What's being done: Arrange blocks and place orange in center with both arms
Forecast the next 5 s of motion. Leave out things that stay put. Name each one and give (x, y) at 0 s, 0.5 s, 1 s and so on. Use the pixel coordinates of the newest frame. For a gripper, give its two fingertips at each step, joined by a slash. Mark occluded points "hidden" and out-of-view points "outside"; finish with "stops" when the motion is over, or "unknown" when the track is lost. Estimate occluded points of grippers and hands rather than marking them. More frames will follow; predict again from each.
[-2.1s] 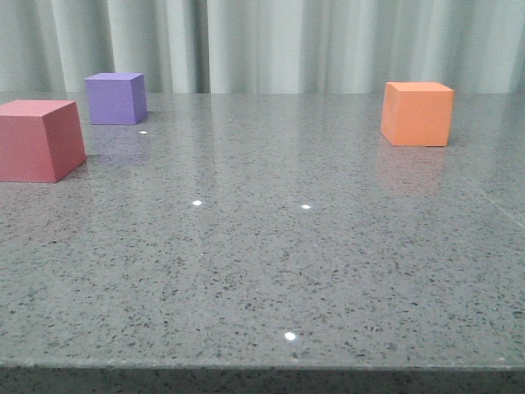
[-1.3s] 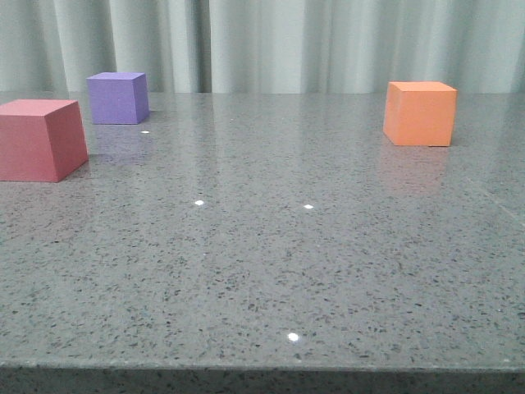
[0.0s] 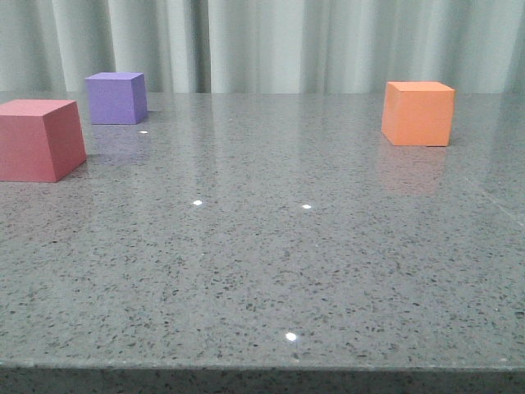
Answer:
orange cube: (418, 113) (418, 113) (418, 113) (418, 113) (401, 100) (358, 67) (246, 98) (234, 113) stops
robot's right gripper: outside outside (479, 12)/outside (411, 53)/(464, 62) (400, 98)/(442, 104) (341, 51)/(382, 58) (228, 82)/(271, 88) (216, 98)/(258, 105) (212, 99)/(265, 107) outside outside

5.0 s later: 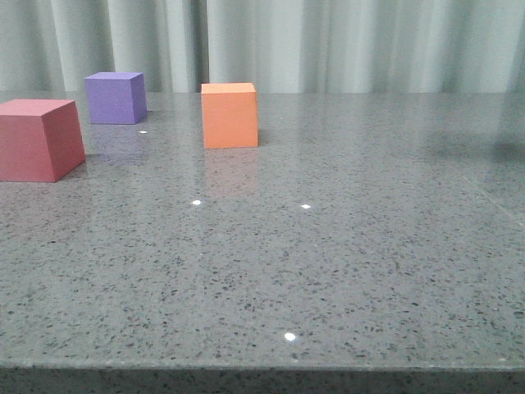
robot's left gripper: outside outside outside outside outside outside outside outside outside outside (200, 29)/(257, 18)

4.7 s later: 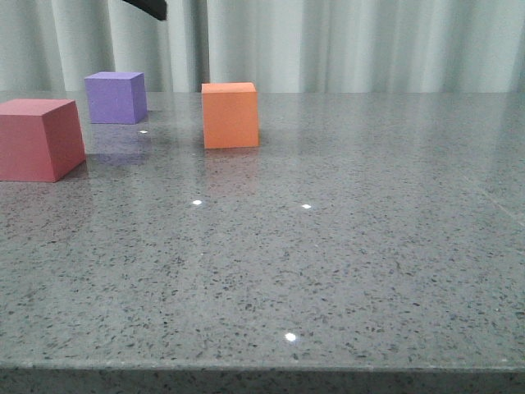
orange cube: (231, 115) (231, 115) (227, 115) (221, 107) (158, 43) (91, 36) (80, 83) (87, 105) (89, 112) stops
robot's left gripper: outside (204, 49)/(259, 40) (205, 94)/(259, 90) (212, 104)/(247, 102) (168, 14)/(205, 13) (63, 18)/(102, 20) (66, 66)/(103, 66) (76, 92)/(111, 92) (78, 102)/(113, 103) (51, 59)/(109, 59) outside

